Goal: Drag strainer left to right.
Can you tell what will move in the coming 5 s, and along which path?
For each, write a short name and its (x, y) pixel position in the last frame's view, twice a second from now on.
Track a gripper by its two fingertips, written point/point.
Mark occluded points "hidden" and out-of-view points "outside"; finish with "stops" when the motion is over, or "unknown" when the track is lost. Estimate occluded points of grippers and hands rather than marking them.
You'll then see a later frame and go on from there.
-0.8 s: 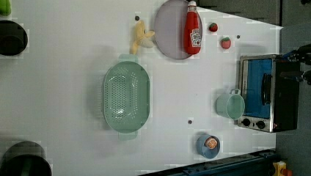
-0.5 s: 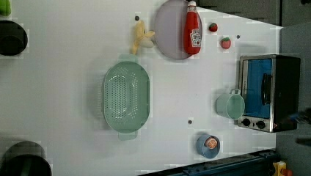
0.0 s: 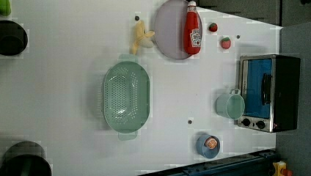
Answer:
green oval strainer: (127, 97) (127, 97) (127, 97) (127, 97) (128, 97) (133, 97) (139, 98) (147, 97) (163, 95) (183, 96) (198, 94)
black robot gripper: outside (225, 90)/(238, 114) (188, 91)/(199, 114) (152, 91)/(159, 115) (122, 92)/(128, 115) (131, 90)/(135, 113) (140, 88)/(143, 111) (150, 86)/(152, 108) (166, 83)/(167, 105) (184, 85)/(185, 105) (198, 82)/(199, 102)

